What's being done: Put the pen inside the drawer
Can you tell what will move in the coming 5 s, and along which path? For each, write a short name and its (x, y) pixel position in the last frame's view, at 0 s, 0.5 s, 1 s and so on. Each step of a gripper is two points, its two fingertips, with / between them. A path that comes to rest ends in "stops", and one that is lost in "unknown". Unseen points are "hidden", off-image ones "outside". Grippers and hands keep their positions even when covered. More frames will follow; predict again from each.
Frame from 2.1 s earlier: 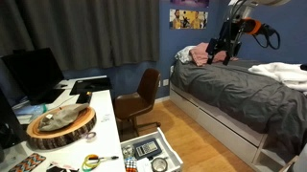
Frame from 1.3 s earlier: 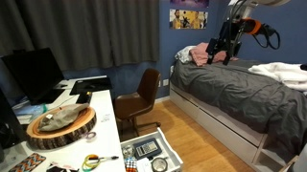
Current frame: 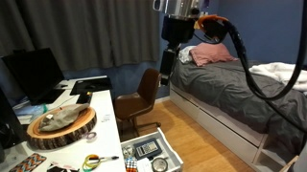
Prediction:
gripper: (170, 70)/(164, 82) (169, 71)/(164, 83) (151, 75)/(148, 89) (123, 102)/(123, 119) (115, 121)/(118, 137) (112, 133)/(117, 149) (111, 135)/(116, 151) (112, 138)/(118, 154) (108, 145)/(113, 159) (104, 148)/(107, 161) (102, 154)/(103, 159)

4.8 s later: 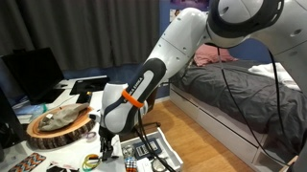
black pen: (104, 158) (103, 156) (109, 145) (129, 137) (142, 135) (146, 131) (148, 132) (147, 138) (146, 143) stops
gripper: (103, 151)/(105, 160) (102, 156)/(102, 158) (104, 146)/(104, 148) (129, 136)/(129, 138) (144, 134)/(144, 136) (146, 130)/(145, 131) (148, 132)/(147, 134) (146, 138)/(146, 139) (146, 141)/(147, 143) (145, 140)/(146, 141) (144, 138)/(145, 142)

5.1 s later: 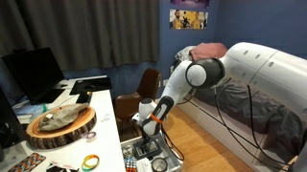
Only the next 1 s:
gripper: (144, 138)/(145, 143) (141, 134)/(142, 143) (149, 124)/(146, 132)

